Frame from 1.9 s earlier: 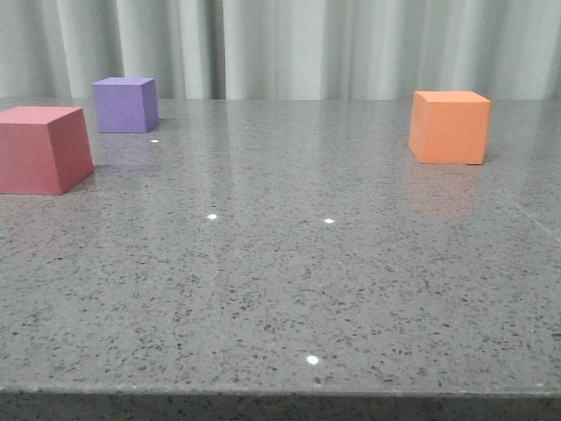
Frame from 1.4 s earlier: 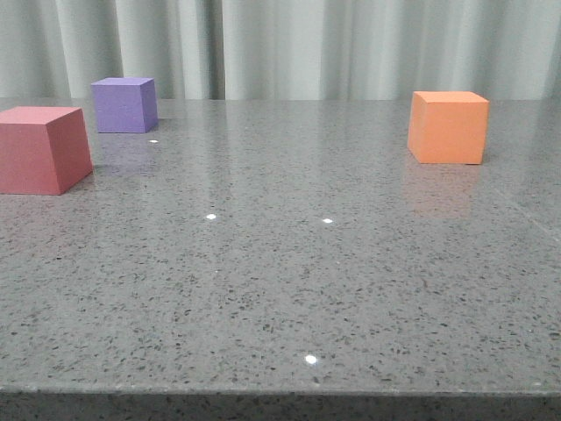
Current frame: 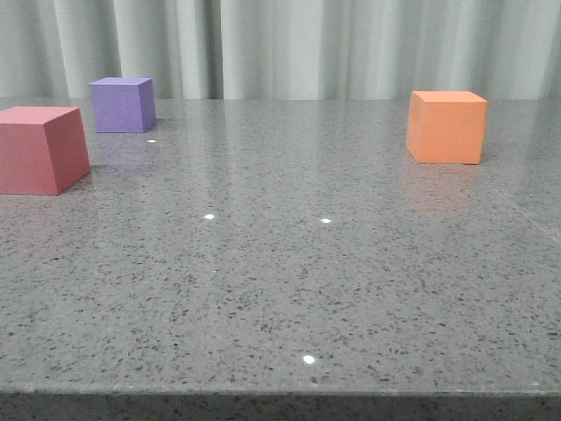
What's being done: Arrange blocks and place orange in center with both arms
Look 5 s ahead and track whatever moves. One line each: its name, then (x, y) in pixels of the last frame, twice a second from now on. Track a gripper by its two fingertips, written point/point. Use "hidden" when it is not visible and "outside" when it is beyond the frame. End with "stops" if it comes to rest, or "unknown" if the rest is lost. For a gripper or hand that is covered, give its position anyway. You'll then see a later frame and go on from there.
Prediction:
orange block: (448, 127) (448, 127) (448, 127) (443, 119) (359, 93) (277, 99) (260, 121) stops
robot's right gripper: outside (481, 31)/(549, 39) (431, 67)/(488, 70) (426, 110)/(473, 112) (333, 40)/(381, 45) (243, 82)/(290, 86) (239, 104)/(291, 108) (242, 49)/(300, 55) outside outside outside

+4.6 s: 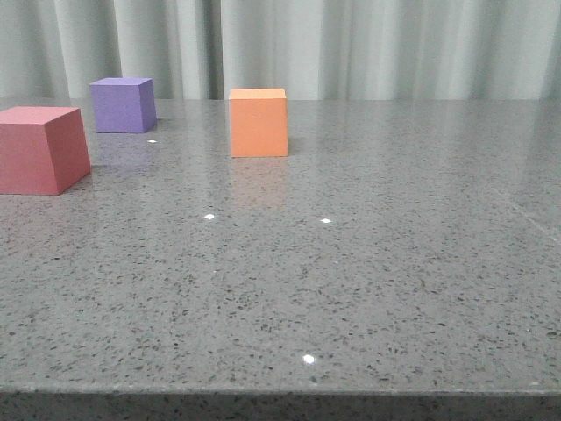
robot's left gripper: outside outside outside outside outside outside outside outside outside (222, 31)/(289, 19) (229, 85)/(291, 80)

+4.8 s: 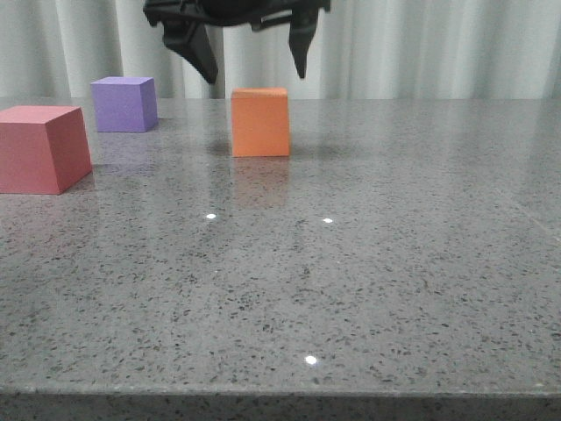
orange block: (259, 122) (257, 121) (224, 104) (110, 31) (66, 42) (77, 101) (84, 123) stops
robot's left gripper: (225, 63)/(289, 56) (234, 108)/(290, 105) (221, 89)/(263, 90) outside (29, 33)/(76, 31) (61, 98)/(102, 97) (56, 115)/(117, 113) outside outside outside outside

